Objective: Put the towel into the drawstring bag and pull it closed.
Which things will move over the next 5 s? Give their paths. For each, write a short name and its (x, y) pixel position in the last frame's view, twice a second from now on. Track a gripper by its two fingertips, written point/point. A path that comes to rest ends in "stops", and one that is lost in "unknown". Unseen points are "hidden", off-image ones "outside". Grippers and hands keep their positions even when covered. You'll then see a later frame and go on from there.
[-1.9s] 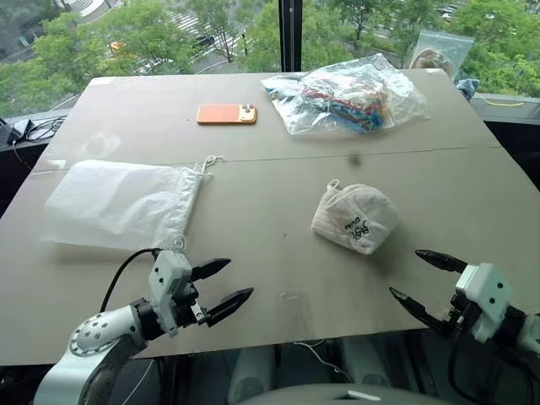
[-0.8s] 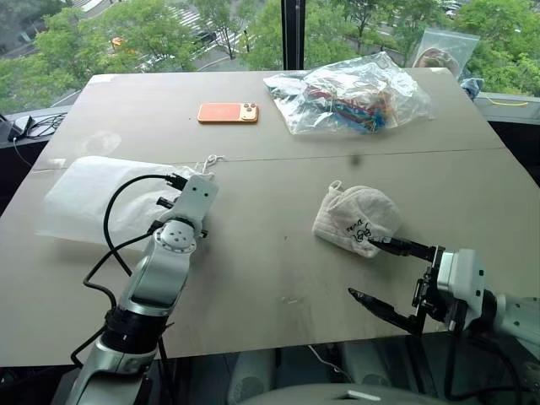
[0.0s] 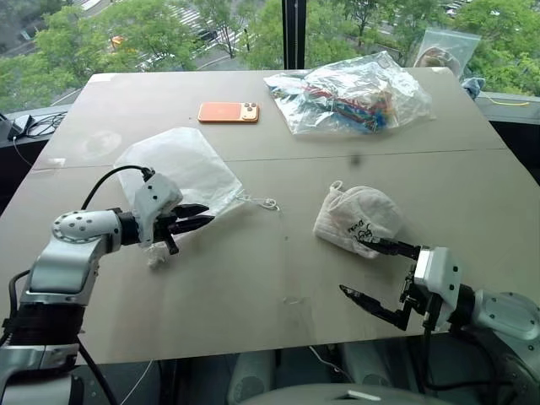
white drawstring bag: (178, 187) (176, 186) (183, 183) (194, 189) (205, 194) (206, 191) (205, 190) stops
left gripper: (209, 208)/(215, 218) (187, 187)/(209, 211) (198, 206)/(205, 212) (207, 205)/(217, 213) (215, 205)/(229, 214) (210, 210)/(231, 234) (210, 209)/(232, 235) (213, 201)/(234, 225) (224, 213)/(231, 220) (217, 215)/(219, 217) (199, 216)/(207, 225)
right gripper: (357, 240)/(339, 285) (358, 240)/(337, 283) (358, 238)/(338, 281) (367, 224)/(345, 263) (376, 211)/(351, 246) (362, 221)/(340, 261) (360, 223)/(338, 264) (360, 223)/(339, 264) (358, 223)/(338, 265) (352, 228)/(330, 268) (349, 229)/(327, 270)

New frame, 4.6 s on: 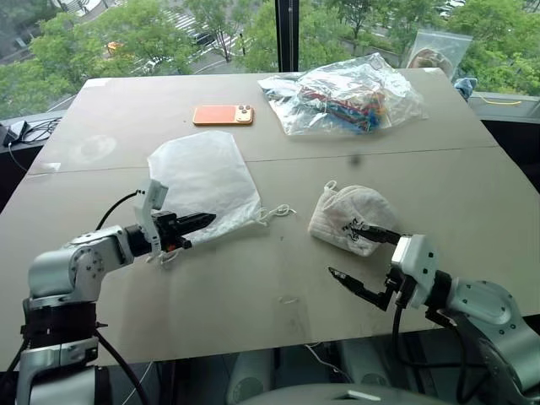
white drawstring bag: (203, 187) (203, 187) (203, 186) (208, 183) (221, 181) (234, 179) (232, 197) (236, 195) (239, 189) (239, 177) (242, 156)
left gripper: (215, 215)/(216, 217) (194, 216)/(205, 227) (174, 217)/(193, 236) (176, 215)/(197, 237) (205, 218)/(216, 231) (235, 222)/(235, 224) (214, 246)/(218, 253) (248, 224)/(254, 242) (255, 218)/(259, 225) (257, 194)/(258, 196) (254, 166)/(257, 168)
right gripper: (350, 229)/(328, 268) (349, 230)/(327, 270) (347, 231)/(326, 272) (345, 228)/(323, 269) (343, 210)/(318, 250) (341, 193)/(313, 230) (328, 201)/(306, 242) (331, 208)/(310, 246) (348, 208)/(324, 246) (377, 205)/(355, 233) (363, 223)/(357, 225)

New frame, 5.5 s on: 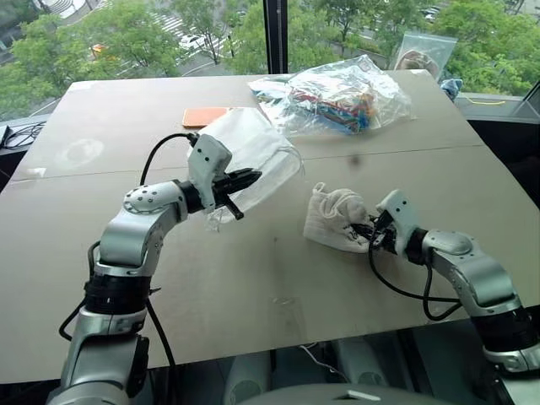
white drawstring bag: (246, 164) (255, 165) (267, 177) (248, 160) (226, 142) (231, 146) (216, 130) (251, 158) (256, 158) (254, 159) (251, 157)
folded beige towel: (338, 219) (302, 243) (303, 217) (293, 207) (283, 197) (285, 199) (269, 186) (298, 202) stops
left gripper: (260, 171)/(262, 174) (269, 174)/(273, 176) (285, 188)/(289, 191) (285, 197)/(288, 199) (287, 201)/(289, 203) (287, 193)/(289, 196) (291, 200)/(293, 202) (285, 197)/(287, 200) (294, 200)/(296, 202) (292, 202)/(294, 205) (292, 195)/(294, 197)
right gripper: (355, 222)/(350, 225) (331, 238)/(321, 250) (322, 219)/(318, 221) (311, 204)/(305, 209) (300, 187)/(292, 197) (310, 208)/(296, 218) (280, 194)/(274, 201) (327, 202)/(314, 215) (343, 171)/(320, 183) (322, 170)/(308, 175) (320, 178)/(309, 185)

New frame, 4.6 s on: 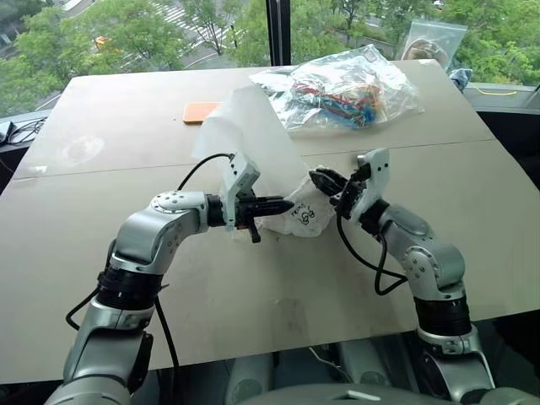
white drawstring bag: (254, 159) (251, 156) (247, 154) (244, 151) (239, 147) (245, 112) (266, 134) (286, 135) (295, 173) stops
folded beige towel: (298, 206) (298, 206) (298, 206) (294, 204) (278, 196) (273, 171) (302, 163) (302, 163) (297, 186) stops
left gripper: (292, 202)/(294, 204) (292, 193)/(294, 195) (293, 185)/(294, 187) (293, 179)/(294, 180) (292, 181)/(294, 183) (310, 162)/(311, 164) (337, 178)/(337, 181) (323, 188)/(324, 190) (312, 213)/(314, 215) (314, 211)/(316, 213) (314, 205)/(317, 208)
right gripper: (315, 169)/(309, 172) (321, 180)/(309, 188) (328, 191)/(310, 205) (328, 199)/(307, 215) (302, 191)/(287, 200) (295, 166)/(287, 174) (316, 166)/(310, 173) (319, 175)/(312, 182) (361, 191)/(339, 202) (353, 180)/(338, 186) (337, 173)/(332, 175)

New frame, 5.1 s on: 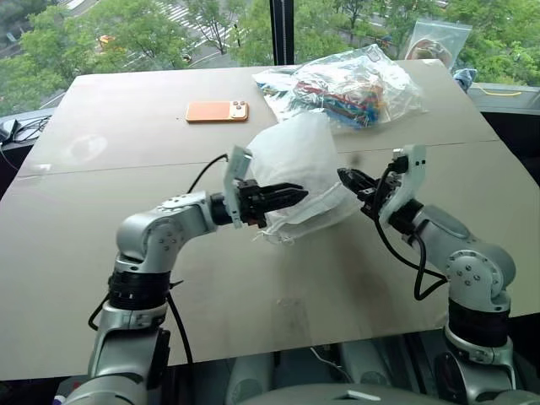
white drawstring bag: (301, 175) (302, 178) (304, 179) (323, 159) (348, 97) (365, 69) (412, 126) (364, 123) (360, 146) (371, 167) (388, 166)
folded beige towel: (300, 187) (301, 188) (302, 188) (319, 168) (342, 112) (363, 93) (418, 145) (355, 155) (352, 171) (375, 186) (384, 190)
left gripper: (303, 186)/(309, 193) (296, 218)/(304, 234) (295, 239)/(301, 255) (286, 193)/(288, 197) (226, 73)/(229, 74) (192, 32)/(196, 34) (246, 105)/(252, 106) (264, 138)/(280, 143) (297, 162)/(311, 171) (308, 165)/(321, 175) (287, 165)/(299, 176)
right gripper: (342, 169)/(337, 170) (348, 157)/(344, 159) (353, 150)/(349, 151) (376, 113)/(372, 114) (408, 60)/(403, 62) outside (456, 0)/(451, 0) (411, 0)/(405, 0) outside outside (437, 0)/(431, 0)

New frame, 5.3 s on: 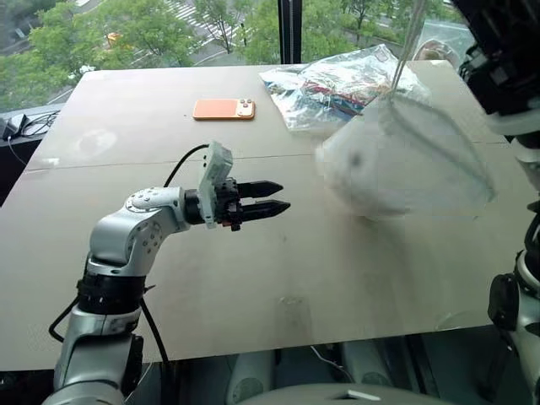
white drawstring bag: (402, 160) (360, 157) (354, 157) (351, 157) (364, 121) (323, 135) (333, 108) (343, 89) (339, 133) (352, 168) (367, 213)
folded beige towel: (365, 185) (356, 184) (344, 191) (343, 191) (346, 167) (322, 171) (315, 148) (309, 133) (308, 181) (327, 201) (348, 226)
left gripper: (283, 187)/(291, 204) (318, 200)/(327, 218) (306, 168)/(316, 180) (305, 168)/(311, 175) (314, 153)/(328, 161) (278, 148)/(305, 158) (272, 126)/(296, 134) (268, 102)/(287, 108) (281, 97)/(292, 105) (302, 141)/(316, 150) (331, 194)/(343, 207)
right gripper: (434, 0)/(428, 0) (434, 0)/(428, 0) (431, 0)/(425, 0) (424, 0)/(418, 0) outside (362, 12)/(357, 15) (360, 4)/(354, 6) outside (356, 0)/(350, 0) (360, 72)/(355, 74) (362, 163)/(359, 166)

